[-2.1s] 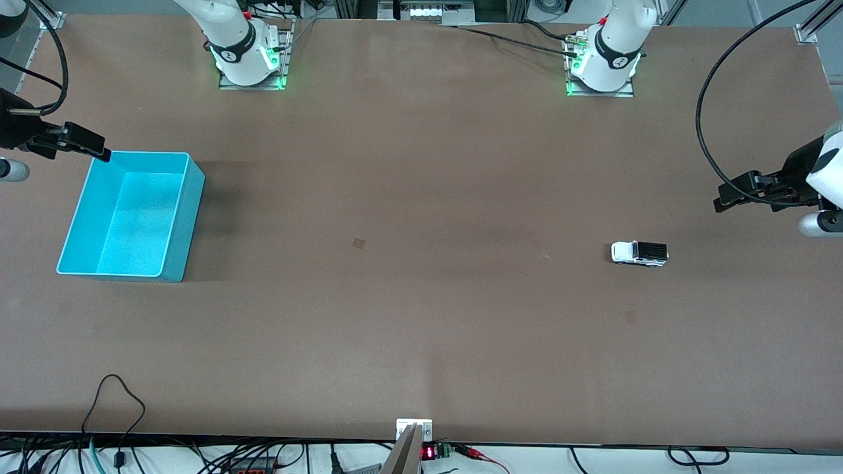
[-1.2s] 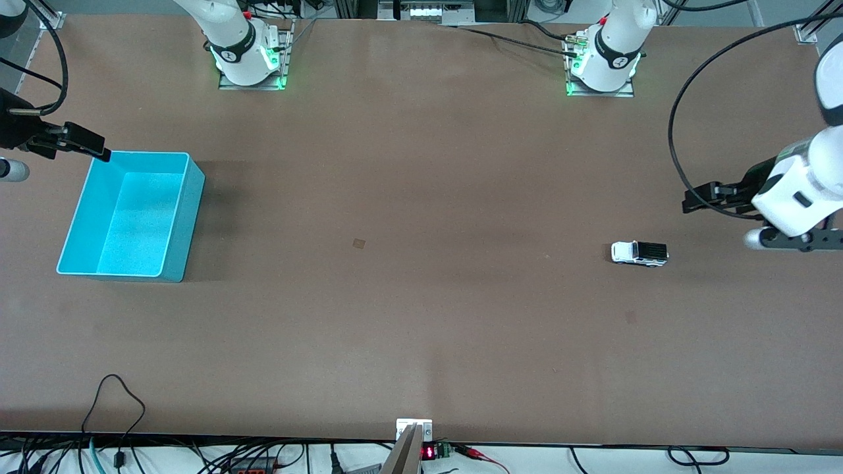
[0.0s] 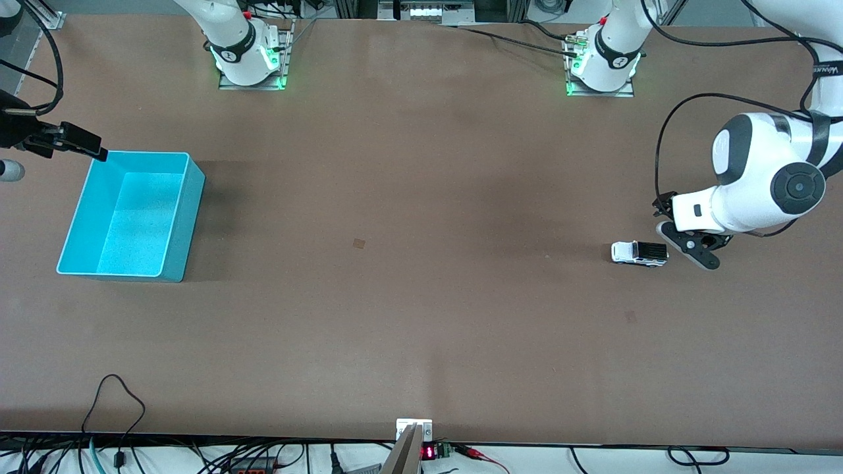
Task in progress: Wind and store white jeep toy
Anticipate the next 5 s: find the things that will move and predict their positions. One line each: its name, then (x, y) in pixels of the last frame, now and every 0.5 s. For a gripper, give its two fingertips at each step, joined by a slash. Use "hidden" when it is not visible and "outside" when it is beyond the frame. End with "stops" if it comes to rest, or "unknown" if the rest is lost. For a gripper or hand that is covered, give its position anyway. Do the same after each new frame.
robot's left gripper: (658, 214)/(689, 238) (643, 220)/(655, 255) (652, 229)/(653, 263) (651, 235)/(651, 269) (647, 231)/(646, 264) (652, 228)/(651, 261) (651, 232)/(650, 261) (649, 238)/(649, 257) (649, 237)/(649, 255) stops

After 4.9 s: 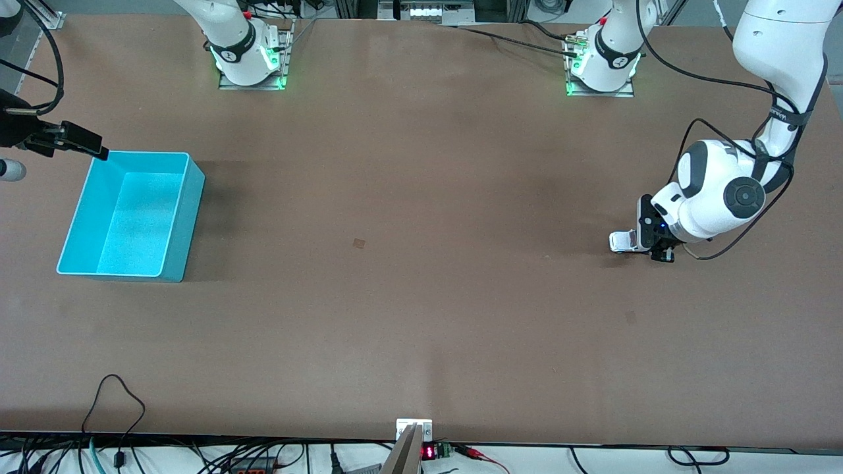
white jeep toy: (637, 242) (637, 242) (639, 242) (657, 241) (674, 240) (689, 240) (697, 240) (701, 240) (706, 240) (691, 239) (662, 237)
robot's left gripper: (648, 232)/(648, 250) (647, 232)/(648, 250) (649, 232)/(650, 250) (663, 231)/(664, 249) (681, 230)/(682, 248) (701, 230)/(702, 248) (709, 230)/(709, 248) (712, 230)/(713, 248) (718, 230)/(719, 249) (716, 229)/(715, 261) (719, 228)/(719, 261)

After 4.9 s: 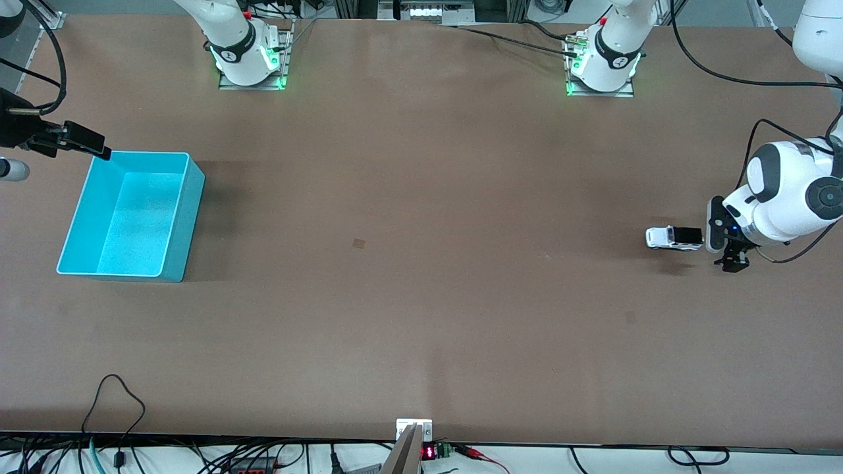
white jeep toy: (674, 238) (626, 235) (557, 230) (484, 226) (410, 221) (360, 217) (327, 215) (295, 213) (281, 212) stops
robot's left gripper: (719, 228)/(719, 261) (718, 227)/(717, 261) (718, 228)/(717, 261) (710, 228)/(709, 262) (695, 232)/(694, 266) (660, 241)/(661, 276) (647, 252)/(660, 288) (641, 267)/(671, 299) (651, 281)/(694, 304) (672, 271)/(719, 281) (701, 257)/(750, 257)
robot's right gripper: (68, 159)/(115, 161) (68, 159)/(115, 161) (68, 159)/(115, 161) (68, 159)/(115, 161) (68, 158)/(115, 161) (69, 158)/(116, 160) (72, 157)/(119, 160) (89, 165)/(133, 167) (106, 170)/(148, 164) (137, 181)/(175, 169) (193, 194)/(223, 168)

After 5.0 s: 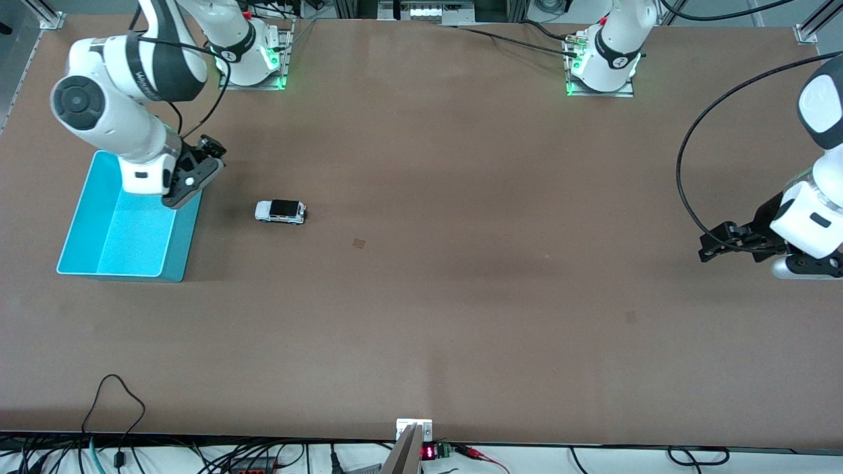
white jeep toy: (281, 212) (281, 212) (281, 212) (281, 212) (281, 212) (281, 212) (279, 212) (267, 212) (254, 213) (235, 211) (197, 204)
robot's left gripper: (702, 257)/(750, 257) (725, 218)/(775, 214) (727, 212)/(778, 207) (723, 209)/(773, 205) (725, 204)/(776, 203) stops
robot's right gripper: (194, 194)/(224, 168) (225, 202)/(246, 172) (245, 206)/(259, 175) (257, 211)/(270, 181) (268, 216)/(278, 186) (273, 223)/(282, 193) (277, 225)/(284, 196) (282, 222)/(286, 205) (270, 224)/(277, 209) (222, 222)/(236, 208) (158, 216)/(179, 207)

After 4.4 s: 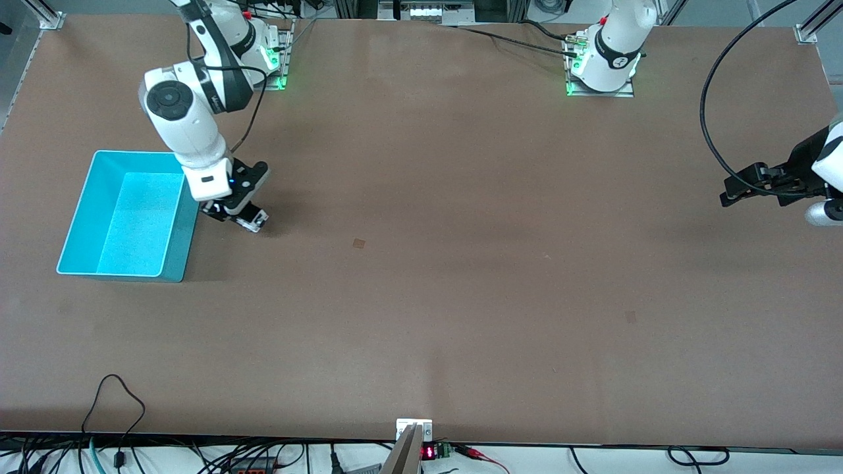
white jeep toy: (245, 213) (207, 206) (170, 199) (132, 192) (138, 197) (144, 201) (148, 204) (152, 206) stops
robot's right gripper: (236, 221)/(248, 207) (172, 219)/(192, 209) (154, 208)/(175, 203) (124, 197)/(145, 196) (138, 196)/(156, 198) (139, 204)/(157, 205) (141, 204)/(159, 205) (146, 207)/(163, 208) stops

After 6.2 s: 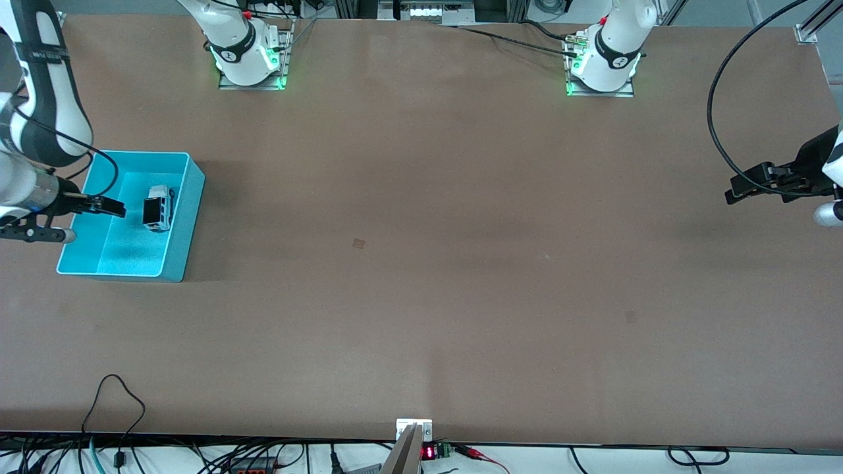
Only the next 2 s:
robot's right gripper: (92, 213)/(130, 216) (66, 184)/(109, 188) (34, 154)/(83, 157) (64, 167)/(111, 167) (76, 169)/(123, 167)

